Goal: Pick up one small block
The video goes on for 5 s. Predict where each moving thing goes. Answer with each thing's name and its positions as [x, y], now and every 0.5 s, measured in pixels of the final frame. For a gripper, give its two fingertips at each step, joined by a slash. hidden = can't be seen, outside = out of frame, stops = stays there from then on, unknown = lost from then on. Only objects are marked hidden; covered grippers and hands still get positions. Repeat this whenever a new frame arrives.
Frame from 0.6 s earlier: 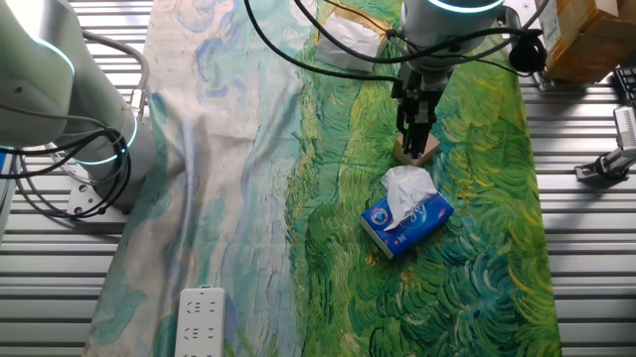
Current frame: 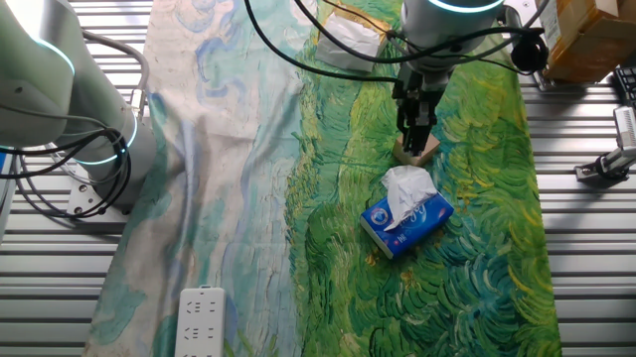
gripper: [403, 104]/[409, 150] [401, 118]/[409, 141] [404, 129]/[404, 130] [404, 130]/[404, 130] [404, 130]/[404, 130] [405, 129]/[405, 129] [412, 114]/[426, 137] [420, 114]/[447, 155] [415, 111]/[443, 153] [409, 114]/[437, 155] [404, 117]/[432, 157]

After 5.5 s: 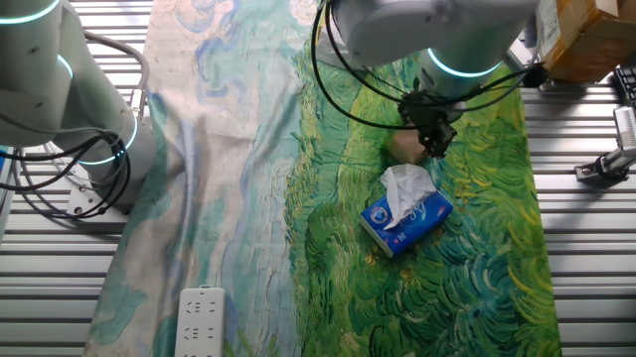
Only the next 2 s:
small brown cardboard block: [409, 144] [414, 142] [425, 117] [419, 94] [425, 81]
gripper: [406, 122]/[429, 154] [415, 123]/[433, 148] [425, 99]/[444, 127] [420, 70]/[439, 101] [428, 58]/[448, 90]

